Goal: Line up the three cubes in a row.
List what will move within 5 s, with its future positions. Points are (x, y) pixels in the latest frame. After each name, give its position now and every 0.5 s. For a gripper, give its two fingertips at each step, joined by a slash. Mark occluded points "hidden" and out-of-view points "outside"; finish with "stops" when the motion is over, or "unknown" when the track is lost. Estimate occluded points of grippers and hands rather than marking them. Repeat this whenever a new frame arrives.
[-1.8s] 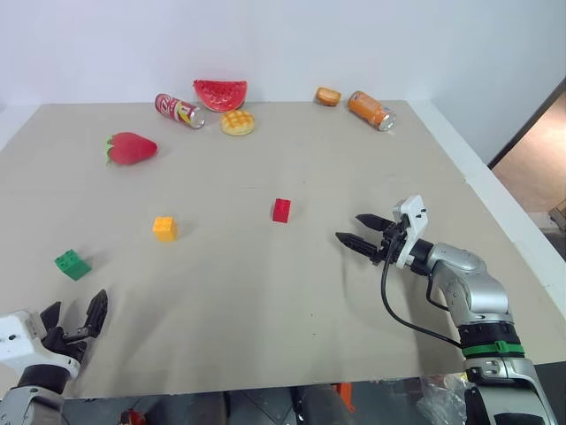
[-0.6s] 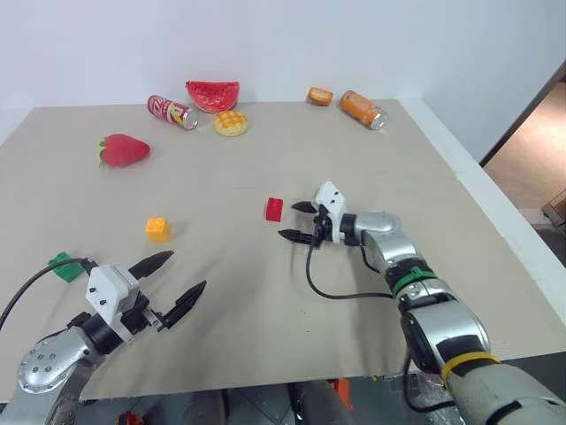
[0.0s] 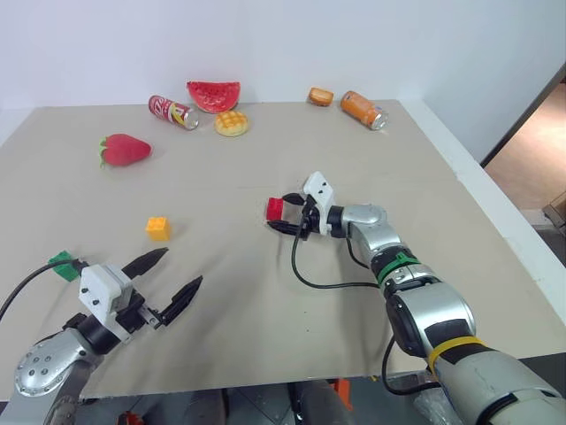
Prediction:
red cube: (274, 210) (273, 211) (266, 252) (266, 263) (278, 262) (289, 260) (284, 268) (286, 271) stops
left gripper: (168, 248)/(203, 275) (155, 251)/(190, 275) (146, 269)/(177, 295) (146, 276)/(175, 303) (148, 274)/(177, 301) (150, 272)/(180, 298) (150, 271)/(180, 297) (149, 270)/(179, 294) (84, 286)/(122, 285) (42, 292)/(86, 274) (59, 279)/(101, 263)
right gripper: (282, 197)/(267, 222) (279, 203)/(272, 217) (271, 239)/(266, 259) (271, 250)/(267, 270) (282, 248)/(278, 269) (293, 247)/(289, 267) (288, 254)/(285, 275) (300, 248)/(302, 282) (298, 221)/(299, 260) (292, 207)/(291, 246) (287, 213)/(287, 254)

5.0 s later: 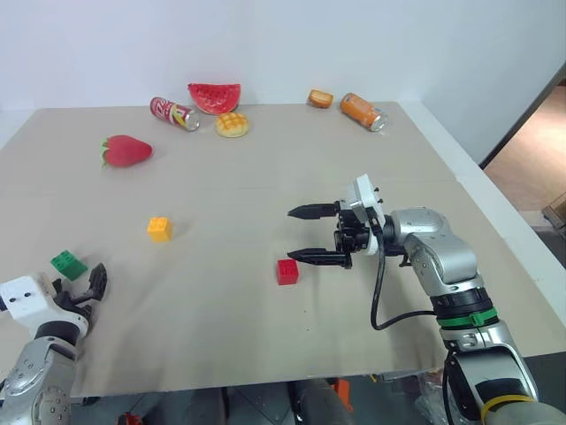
green cube: (69, 265) (75, 261) (88, 229) (111, 196) (177, 246) (222, 278) (232, 278) (237, 274) stops
left gripper: (59, 279)/(101, 263) (64, 263)/(108, 250) (78, 232)/(111, 227) (99, 200)/(126, 205) (170, 242)/(183, 257) (218, 269)/(224, 290) (228, 270)/(235, 291) (233, 264)/(240, 287) (237, 257)/(240, 292) (197, 248)/(210, 278) (129, 238)/(161, 251)
right gripper: (287, 213)/(287, 254) (289, 212)/(287, 253) (292, 214)/(289, 254) (297, 214)/(294, 254) (312, 215)/(304, 253) (323, 216)/(313, 253) (330, 222)/(320, 260) (334, 230)/(325, 268) (334, 229)/(325, 267) (329, 217)/(318, 255) (319, 199)/(306, 236)

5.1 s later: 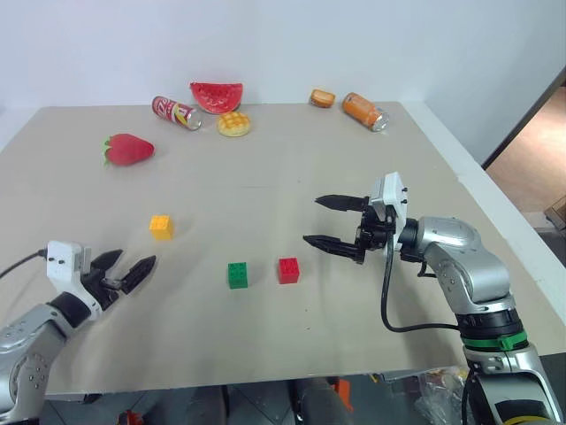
yellow cube: (161, 228) (162, 227) (164, 227) (160, 220) (163, 251) (164, 279) (182, 276) (195, 275) (197, 277) (189, 280) (184, 280)
left gripper: (122, 250)/(156, 256) (143, 239)/(176, 240) (144, 229)/(175, 230) (147, 224)/(171, 225) (154, 251)/(172, 261) (156, 275)/(170, 292) (176, 271)/(187, 289) (189, 269)/(199, 289) (201, 263)/(202, 294) (172, 260)/(179, 294) (94, 260)/(125, 276)
right gripper: (315, 200)/(302, 237) (311, 204)/(301, 243) (313, 210)/(302, 248) (313, 210)/(302, 248) (318, 210)/(308, 248) (332, 217)/(324, 255) (331, 219)/(322, 257) (329, 222)/(320, 260) (327, 224)/(319, 262) (329, 219)/(319, 256) (342, 205)/(324, 233)

